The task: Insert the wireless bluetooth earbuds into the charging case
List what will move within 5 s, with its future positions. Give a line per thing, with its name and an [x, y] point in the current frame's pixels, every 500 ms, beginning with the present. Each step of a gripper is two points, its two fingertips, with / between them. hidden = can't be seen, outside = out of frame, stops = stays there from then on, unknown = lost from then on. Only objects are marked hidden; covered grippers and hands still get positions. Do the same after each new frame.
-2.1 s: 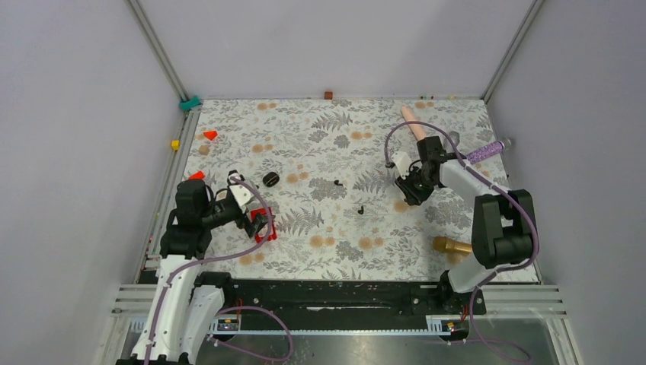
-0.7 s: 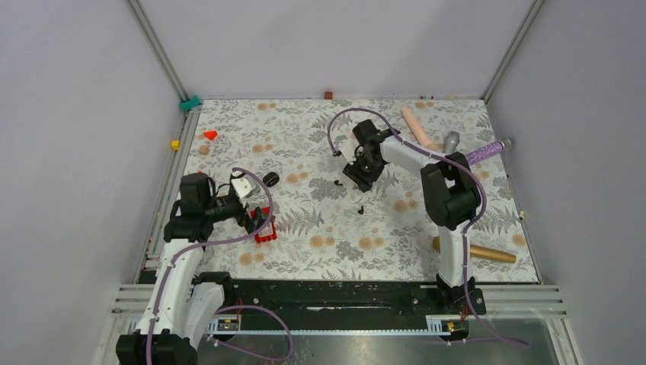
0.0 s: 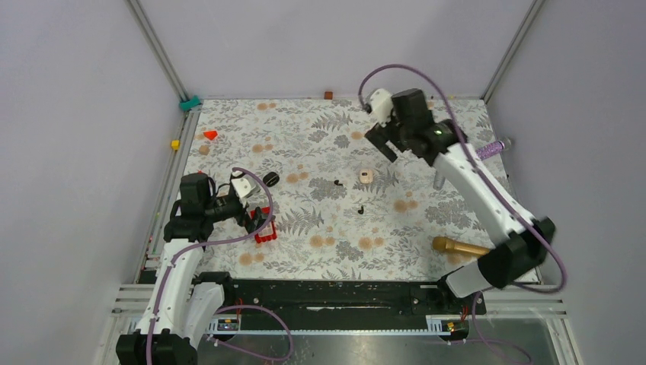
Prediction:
black charging case: [271, 178] [271, 178] [271, 178] [271, 178] [272, 178] [276, 176] [291, 174] [313, 173] [324, 177] [330, 181] [336, 185]
robot's left gripper: [260, 190]/[275, 216] [260, 190]/[275, 215] [249, 163]/[267, 185] [260, 169]/[275, 189] [265, 173]/[278, 188] [270, 180]/[277, 188] [303, 161]/[310, 172] [315, 168]/[322, 180] [323, 172]/[330, 183] [328, 178]/[335, 189] [327, 174]/[339, 199]
robot's right gripper: [389, 147]/[411, 123] [387, 165]/[416, 148] [378, 176]/[404, 156] [373, 179]/[397, 158] [371, 180]/[395, 159] [370, 180]/[394, 159] [363, 173]/[387, 159] [343, 167]/[357, 162] [335, 173]/[344, 171] [328, 180]/[336, 177] [329, 183]/[333, 182]

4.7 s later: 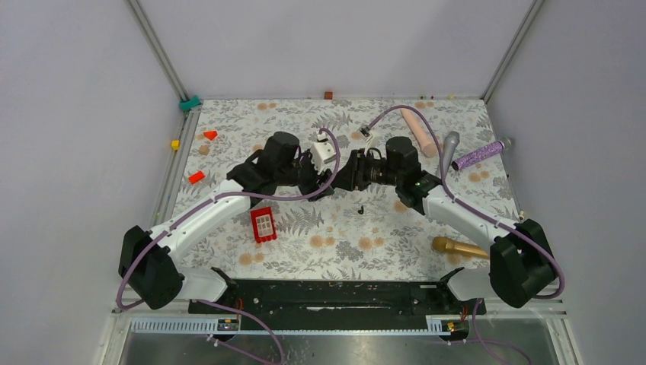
black charging case: [332, 184] [338, 188] [337, 200] [337, 210] [336, 217] [337, 219] [337, 216] [333, 200] stops
robot's left gripper: [328, 179]/[334, 191] [329, 182]/[335, 211] [330, 196]/[328, 223] [333, 205]/[330, 224] [336, 212]/[334, 225] [337, 215]/[336, 221] [335, 208]/[335, 213] [332, 197]/[332, 202] [331, 191]/[332, 196] stops
robot's right gripper: [328, 182]/[332, 180] [332, 186]/[336, 183] [340, 201]/[341, 195] [338, 212]/[338, 205] [337, 218]/[337, 211] [337, 219]/[337, 212] [338, 209]/[344, 187] [337, 198]/[344, 180] [335, 197]/[339, 183] [335, 198]/[337, 188] [335, 196]/[335, 191]

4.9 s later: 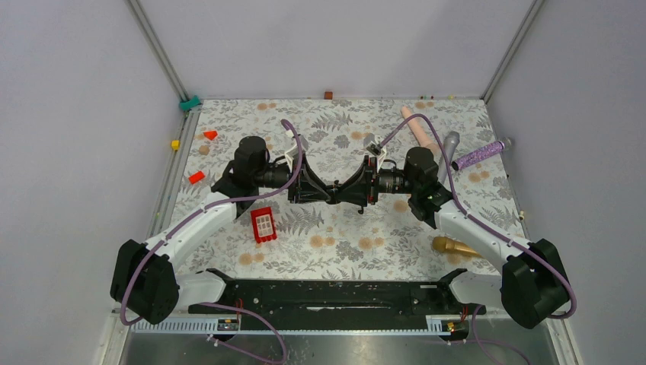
black charging case: [333, 195] [333, 200] [335, 210] [334, 215] [333, 217] [334, 218] [335, 217] [336, 217] [337, 215] [334, 210] [307, 195]
robot's left gripper: [331, 192]/[331, 196] [330, 191]/[329, 213] [332, 211]/[329, 229] [332, 212]/[329, 228] [333, 214]/[330, 228] [333, 218]/[332, 224] [333, 218]/[332, 224] [333, 217]/[332, 223] [332, 217]/[331, 223] [330, 213]/[329, 219] [302, 194]/[302, 201]
robot's right gripper: [335, 196]/[335, 191] [337, 201]/[338, 196] [339, 211]/[339, 205] [338, 217]/[338, 210] [337, 218]/[337, 212] [336, 221]/[336, 214] [338, 223]/[338, 207] [341, 220]/[343, 201] [345, 205]/[353, 183] [356, 181]/[371, 162] [351, 179]/[364, 167]

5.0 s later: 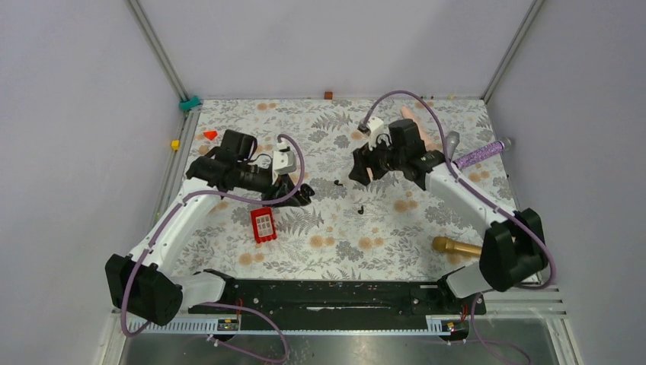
robot's left gripper: [301, 197]/[301, 203] [292, 203]/[292, 210] stops
robot's right gripper: [350, 176]/[363, 165] [348, 170]/[359, 162] [340, 185]/[350, 178] [332, 183]/[342, 180] [327, 190]/[337, 188] [322, 191]/[332, 190] [326, 176]/[337, 173] [329, 180]/[340, 178] [327, 186]/[335, 185] stops

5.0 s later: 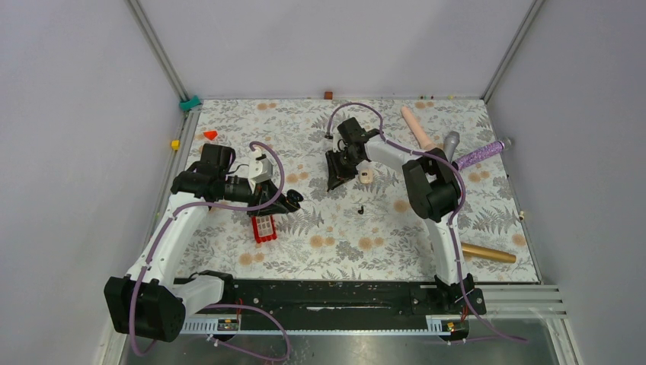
black charging case: [294, 200] [294, 200] [295, 200] [300, 196] [303, 192] stops
black earbud: [331, 188] [329, 188] [331, 186] [348, 148] [331, 168] [315, 177] [308, 180] hidden hidden hidden hidden
robot's left gripper: [289, 203]/[289, 209] [289, 203]/[289, 209] [291, 203]/[291, 209] [296, 199]/[297, 205] [300, 196]/[301, 202] [301, 192]/[302, 197] stops
robot's right gripper: [329, 187]/[335, 186] [329, 188]/[333, 187] [333, 183]/[337, 182] [351, 144]/[354, 142] [334, 165]/[338, 162] [317, 176]/[321, 173] [310, 178]/[313, 175] [307, 181]/[311, 179] stops

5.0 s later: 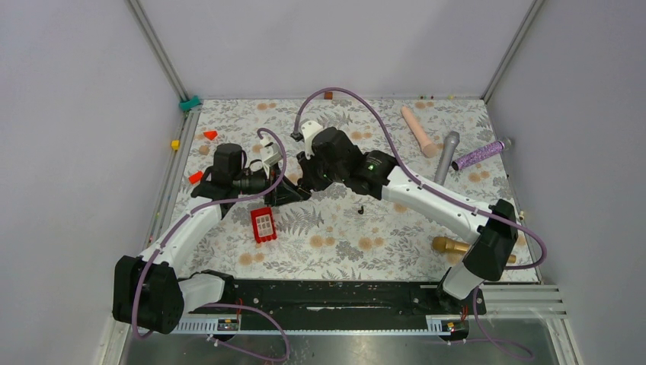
robot's right gripper: [304, 179]/[308, 177] [304, 181]/[308, 178] [304, 184]/[307, 181] [304, 187]/[307, 185] [302, 191]/[308, 186] [296, 197]/[307, 187] [330, 175]/[342, 160] [358, 198]/[373, 185] [356, 216]/[368, 200] [363, 213]/[374, 195] [368, 206]/[379, 187]

